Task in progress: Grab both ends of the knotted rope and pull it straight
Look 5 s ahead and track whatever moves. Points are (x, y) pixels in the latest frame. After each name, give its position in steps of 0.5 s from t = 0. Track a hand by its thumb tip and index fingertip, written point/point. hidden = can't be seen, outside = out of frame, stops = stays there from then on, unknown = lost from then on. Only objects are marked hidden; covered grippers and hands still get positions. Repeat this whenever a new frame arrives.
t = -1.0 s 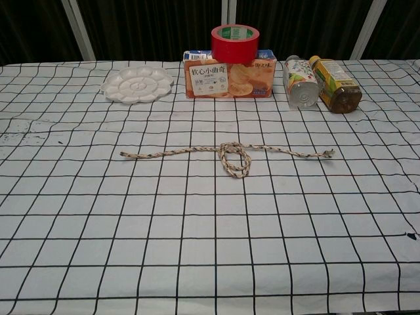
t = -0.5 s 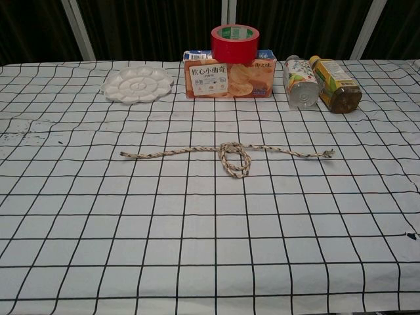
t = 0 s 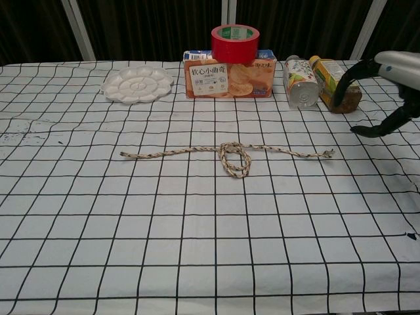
braided beige rope: (228, 156) (228, 156) (228, 156) (228, 156) (228, 156) (228, 156) (227, 155) (225, 153) (225, 151) (226, 148) (227, 146)
left robot hand: outside outside outside outside outside outside outside outside outside (31, 104)/(54, 56) (121, 140)/(131, 120)
right robot hand: (350, 129)/(335, 106) (299, 144)/(292, 136) (288, 154)/(281, 148) (287, 153)/(281, 148) (289, 152)/(285, 148) (287, 153)/(282, 149) (287, 153)/(282, 151) (288, 149)/(286, 148) (290, 140)/(288, 139) (294, 126)/(291, 126) (298, 120)/(296, 120)

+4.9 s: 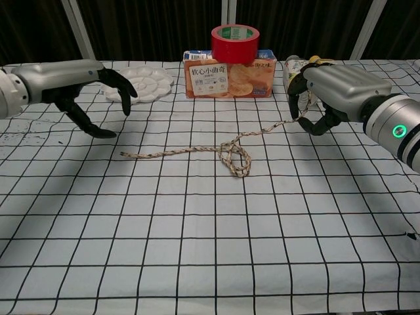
braided beige rope: (226, 146) (227, 147) (226, 148) (226, 149) (226, 149) (227, 149) (227, 147) (229, 142) (229, 136) (229, 140) (230, 152)
left robot hand: (116, 135)/(127, 115) (138, 159)/(146, 141) (142, 158)/(144, 145) (150, 157)/(144, 150) (151, 159)/(142, 154) (150, 159)/(141, 156) (148, 155)/(138, 154) (119, 142)/(111, 142) (70, 133)/(62, 132) (49, 140)/(41, 140) (54, 146)/(47, 146)
right robot hand: (298, 119)/(295, 119) (301, 124)/(298, 124) (298, 128)/(295, 127) (296, 130)/(293, 129) (295, 132)/(292, 131) (295, 133)/(291, 132) (298, 130)/(295, 129) (325, 115)/(322, 114) (386, 105)/(382, 103) (416, 119)/(412, 118) (400, 143)/(397, 141)

